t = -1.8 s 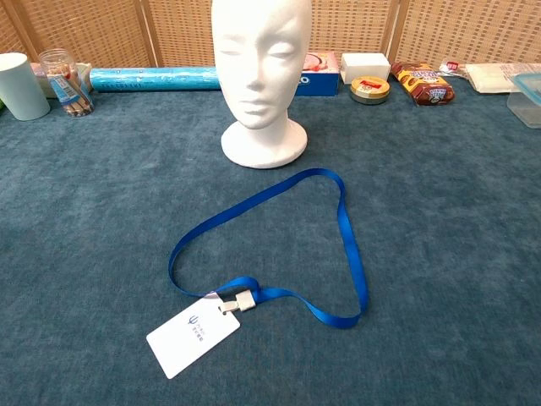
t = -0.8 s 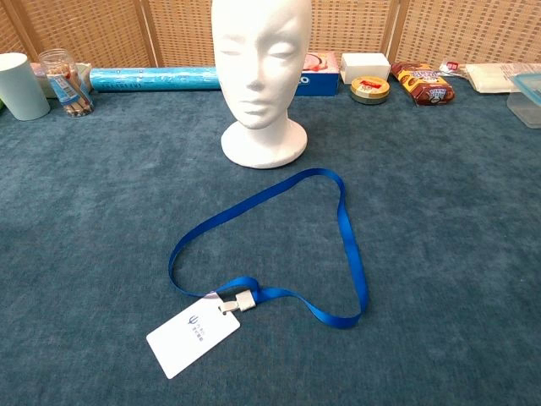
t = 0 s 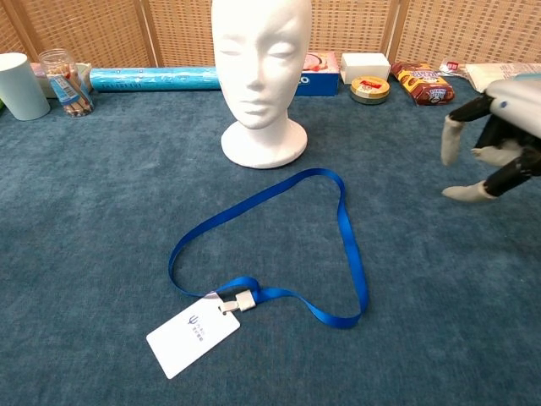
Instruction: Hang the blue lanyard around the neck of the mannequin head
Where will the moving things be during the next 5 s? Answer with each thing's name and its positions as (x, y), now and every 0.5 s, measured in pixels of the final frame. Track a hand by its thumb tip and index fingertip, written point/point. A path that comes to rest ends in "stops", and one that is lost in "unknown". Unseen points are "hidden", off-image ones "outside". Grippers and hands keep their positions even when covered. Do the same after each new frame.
right robot hand: (445, 193)/(448, 162) (398, 202)/(400, 176) (361, 208)/(364, 184) (342, 209)/(346, 185) (332, 209)/(338, 185) (333, 207)/(339, 184) (344, 200)/(349, 181) (352, 193)/(357, 175) (333, 193)/(341, 173) (333, 197)/(339, 178) (352, 195)/(355, 178)

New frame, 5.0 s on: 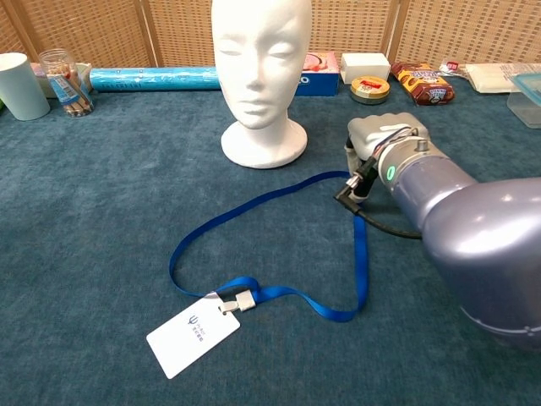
left robot hand: outside outside outside outside outside outside outside outside outside (8, 171)/(12, 133) (81, 167)/(82, 136)
right robot hand: (352, 195)/(355, 178) (359, 190)/(362, 171) (355, 192)/(359, 168) (355, 188)/(360, 165) (357, 185)/(362, 167) (358, 183)/(363, 169) (354, 183)/(359, 171) (349, 186)/(354, 173) (345, 187)/(350, 176) (342, 189)/(348, 181) (343, 194)/(349, 187)

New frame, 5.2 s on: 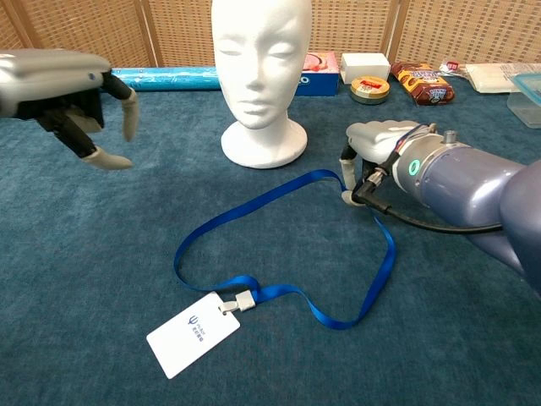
left robot hand: (129, 164)/(128, 138) (171, 193)/(171, 172) (198, 213)/(193, 197) (212, 225)/(207, 209) (216, 229)/(208, 213) (219, 233)/(209, 212) (213, 233)/(206, 210) (211, 227)/(204, 210) (210, 220)/(203, 210) stops
right robot hand: (344, 195)/(351, 189) (350, 202)/(356, 195) (354, 207)/(360, 200) (358, 209)/(364, 202) (362, 208)/(368, 202) (364, 210)/(370, 203) (366, 211)/(372, 204) (366, 211)/(372, 204) (368, 210)/(374, 203) stops

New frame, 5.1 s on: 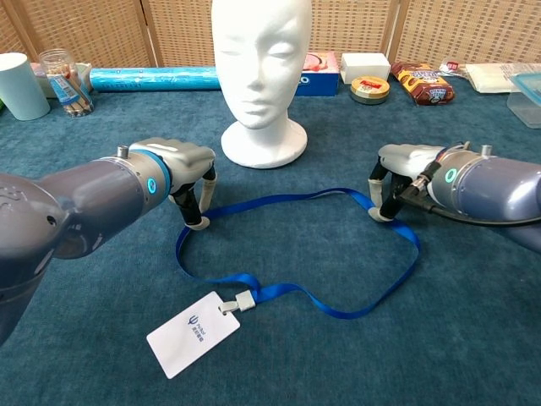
blue lanyard with white badge: (272, 277) (272, 277) (272, 277) (269, 268) (257, 238) (232, 174) (210, 102) (212, 71) (225, 59) (219, 64) (220, 64)
left robot hand: (207, 222)/(202, 211) (205, 217)/(200, 210) (203, 216)/(199, 208) (194, 189)/(191, 181) (169, 130)/(165, 121) (136, 59)/(133, 50) (116, 7)/(114, 0) outside outside outside outside
right robot hand: (370, 211)/(377, 206) (371, 211)/(378, 206) (372, 212)/(378, 206) (360, 201)/(367, 195) (336, 157)/(341, 149) (327, 74)/(331, 64) (330, 10)/(332, 0) outside outside outside outside

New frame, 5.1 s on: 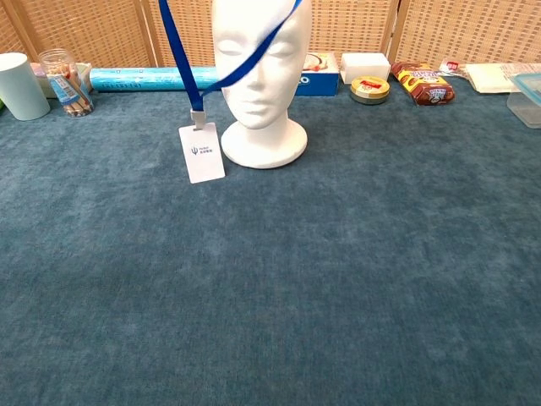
blue lanyard with white badge: (221, 64) (227, 65) (232, 68) (235, 69) (238, 70) (241, 71) (243, 72) (245, 73) (245, 133) (246, 162) (247, 162)

